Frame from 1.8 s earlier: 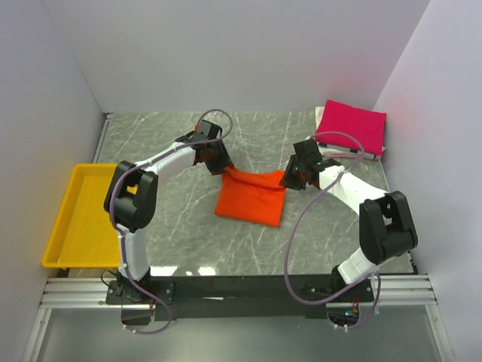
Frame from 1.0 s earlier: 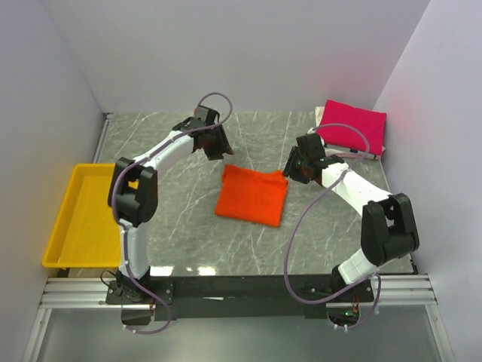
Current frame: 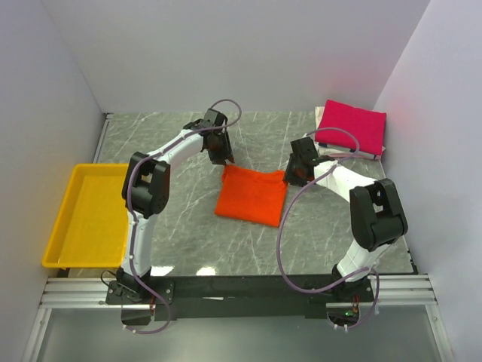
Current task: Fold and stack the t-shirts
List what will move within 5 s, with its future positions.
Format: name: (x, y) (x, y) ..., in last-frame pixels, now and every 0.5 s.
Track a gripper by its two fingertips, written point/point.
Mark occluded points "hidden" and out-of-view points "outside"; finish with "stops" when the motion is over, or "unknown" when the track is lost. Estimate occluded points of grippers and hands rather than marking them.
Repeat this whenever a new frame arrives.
orange t-shirt: (252, 195) (252, 195) (252, 195) (252, 195) (252, 196) (251, 193) (250, 190) (248, 189) (247, 189) (249, 186) (251, 184)
robot's left gripper: (227, 164)/(234, 162) (234, 163)/(234, 163) (233, 163)/(234, 163) (226, 165)/(233, 162) (231, 169)/(233, 168) (231, 162)/(231, 162) (225, 159)/(225, 159) (211, 162)/(222, 156) (212, 155)/(219, 152) (217, 162)/(222, 160) (211, 159)/(222, 153)
robot's right gripper: (285, 181)/(290, 182) (287, 180)/(287, 180) (279, 176)/(289, 180) (281, 180)/(282, 180) (281, 181)/(281, 181) (282, 178)/(282, 178) (278, 167)/(278, 167) (272, 160)/(284, 164) (270, 155)/(271, 156) (263, 168)/(264, 169) (274, 162)/(275, 163)

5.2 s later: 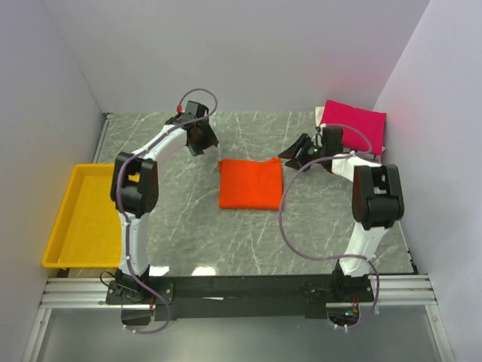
orange t-shirt: (251, 184) (251, 184) (251, 184) (253, 182) (267, 170) (295, 145) (314, 127) (325, 113) (334, 109) (343, 112) (345, 127)
robot's left gripper: (205, 153)/(217, 146) (255, 182)/(266, 180) (249, 202)/(258, 201) (247, 196)/(256, 194) (213, 162)/(222, 158) (206, 171)/(215, 168) (206, 171)/(214, 168) (207, 174)/(215, 170) (208, 176)/(216, 172) stops
robot's right gripper: (279, 156)/(285, 163) (280, 179)/(289, 187) (268, 178)/(278, 185) (269, 182)/(269, 182) (285, 163)/(285, 163) (311, 130)/(311, 130) (321, 110)/(321, 110) (332, 96)/(332, 96) (342, 92)/(342, 92) (358, 95)/(358, 95) (353, 108)/(375, 115)

